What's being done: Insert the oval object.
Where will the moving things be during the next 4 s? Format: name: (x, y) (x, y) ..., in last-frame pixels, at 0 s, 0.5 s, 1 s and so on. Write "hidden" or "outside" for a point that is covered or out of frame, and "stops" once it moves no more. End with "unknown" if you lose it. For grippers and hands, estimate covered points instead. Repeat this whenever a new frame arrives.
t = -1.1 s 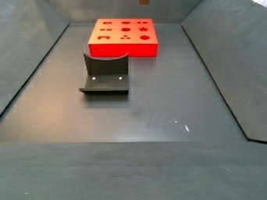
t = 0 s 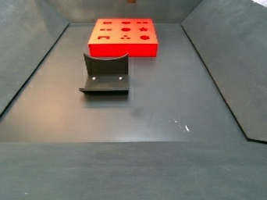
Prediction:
brown oval peg: (131, 1) (128, 2) (125, 2) (122, 2) (120, 3) (120, 7) (125, 10) (126, 11) (126, 12)

